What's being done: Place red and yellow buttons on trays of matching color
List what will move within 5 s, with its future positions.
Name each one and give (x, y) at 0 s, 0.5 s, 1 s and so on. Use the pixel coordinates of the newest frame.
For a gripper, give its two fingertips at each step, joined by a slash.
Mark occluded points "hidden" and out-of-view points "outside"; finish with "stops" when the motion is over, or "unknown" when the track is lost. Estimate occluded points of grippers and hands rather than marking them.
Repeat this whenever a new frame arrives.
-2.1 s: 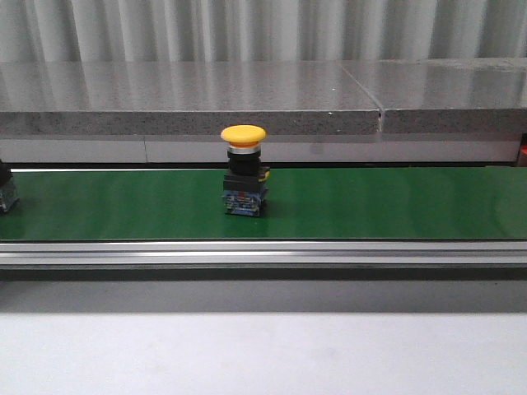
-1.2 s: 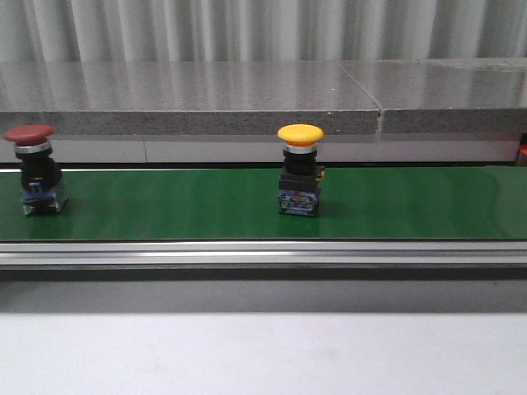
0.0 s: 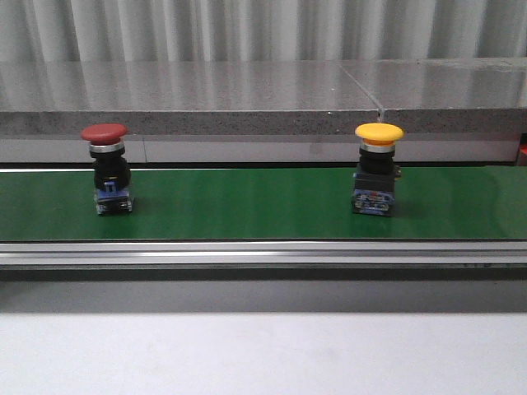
yellow mushroom push button: (377, 170) (413, 169) (448, 169) (477, 168) (499, 167) hidden hidden hidden hidden hidden hidden
red mushroom push button: (109, 169) (143, 169) (176, 169) (207, 168) (237, 168) (267, 168) (299, 167) (331, 167) (364, 166) (396, 166) (427, 166)
black robot gripper: outside outside (460, 80)/(525, 78) (466, 124)/(525, 121) (478, 160)/(524, 155) outside outside outside outside outside outside

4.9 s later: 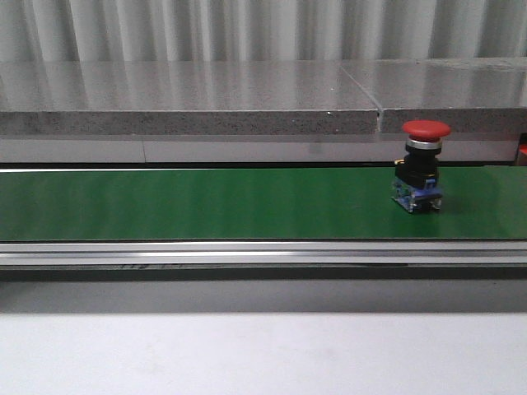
red mushroom push button: (421, 166) (454, 166) (488, 165) (519, 165) (523, 179) hidden hidden hidden hidden hidden hidden
black robot gripper: outside outside outside (519, 95)/(525, 94) (525, 141)/(525, 138) outside outside outside outside outside outside

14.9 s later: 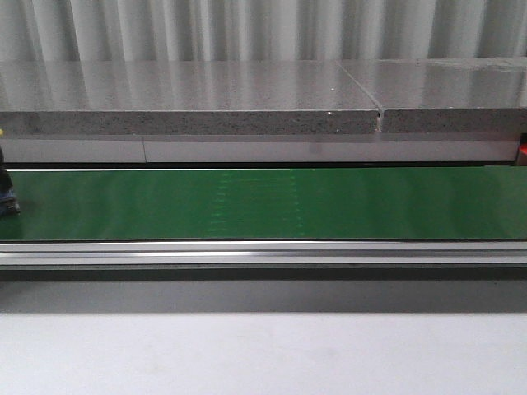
yellow mushroom push button: (2, 177) (29, 175) (55, 174) (82, 172) (118, 171) (150, 171) (180, 171) (212, 171) (244, 171) (278, 170) (311, 170)

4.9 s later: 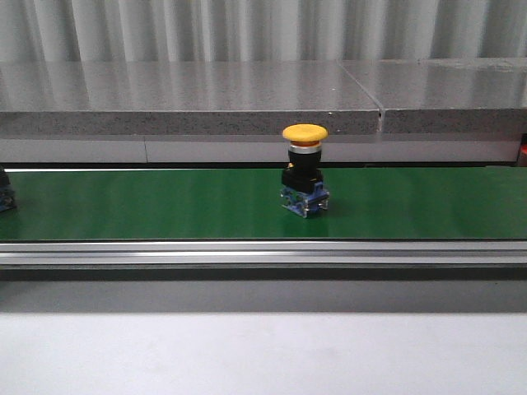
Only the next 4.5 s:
yellow mushroom push button: (305, 170) (339, 170) (372, 170) (405, 170) (438, 169) (471, 169) (503, 169) (525, 171) hidden hidden
red mushroom push button: (2, 183) (23, 176) (46, 171) (77, 170) (108, 170) (140, 170) (172, 170) (206, 170) (240, 170) (270, 170)
black robot gripper: outside outside outside outside outside outside (525, 70)/(525, 68) (515, 151)/(525, 149) (525, 132)/(525, 129) outside

